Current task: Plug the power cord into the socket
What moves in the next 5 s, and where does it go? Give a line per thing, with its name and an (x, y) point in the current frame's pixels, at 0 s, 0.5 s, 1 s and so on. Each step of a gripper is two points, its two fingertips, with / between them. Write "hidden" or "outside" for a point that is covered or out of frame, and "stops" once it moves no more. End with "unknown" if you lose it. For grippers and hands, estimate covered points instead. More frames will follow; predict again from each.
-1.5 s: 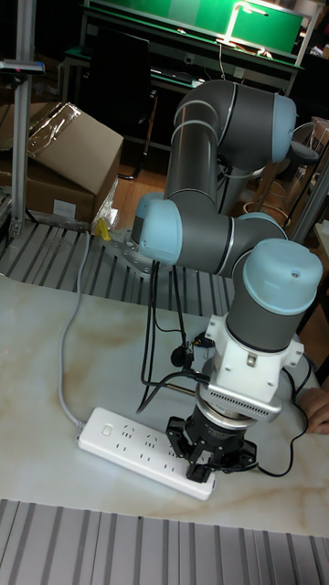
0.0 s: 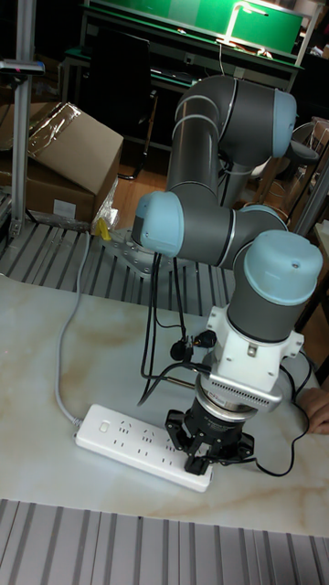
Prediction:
black power plug: (197, 465) (196, 465) (196, 466) (198, 461) (198, 461) (197, 464) (197, 463) (196, 462) (192, 459) (190, 458) (189, 458)
white power strip: (144, 447) (144, 447) (144, 447) (145, 445) (146, 444) (145, 446) (145, 446) (144, 445) (139, 444) stops
black two-finger gripper: (187, 469)/(203, 473) (186, 470)/(202, 474) (185, 471)/(202, 475) (187, 466)/(203, 471) (187, 466)/(203, 470) (186, 468)/(202, 473) (186, 468)/(202, 473) (185, 467)/(201, 472) (182, 464)/(198, 467) (182, 462)/(198, 466) (182, 460)/(198, 465)

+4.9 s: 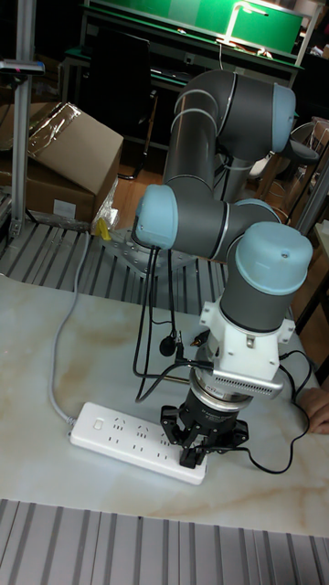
black two-finger gripper: (182, 461)/(198, 465) (182, 460)/(198, 464) (182, 459)/(198, 464) (182, 460)/(198, 464) (180, 463)/(198, 467) (179, 466)/(198, 470) (188, 454)/(207, 457) (197, 441)/(215, 445) (200, 430)/(214, 432) (201, 418)/(209, 420) (201, 409)/(206, 410)

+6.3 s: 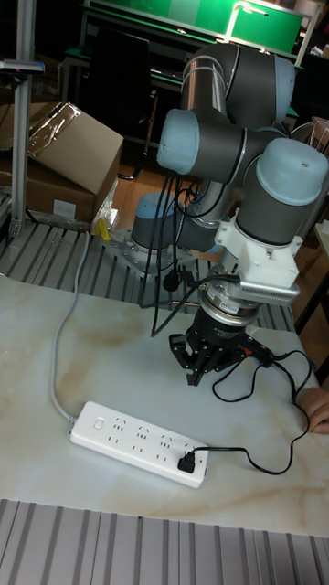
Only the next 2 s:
black two-finger gripper: (190, 385)/(195, 386) (166, 371)/(171, 372) (141, 358)/(147, 359) (124, 348)/(129, 349) (119, 345)/(124, 346)

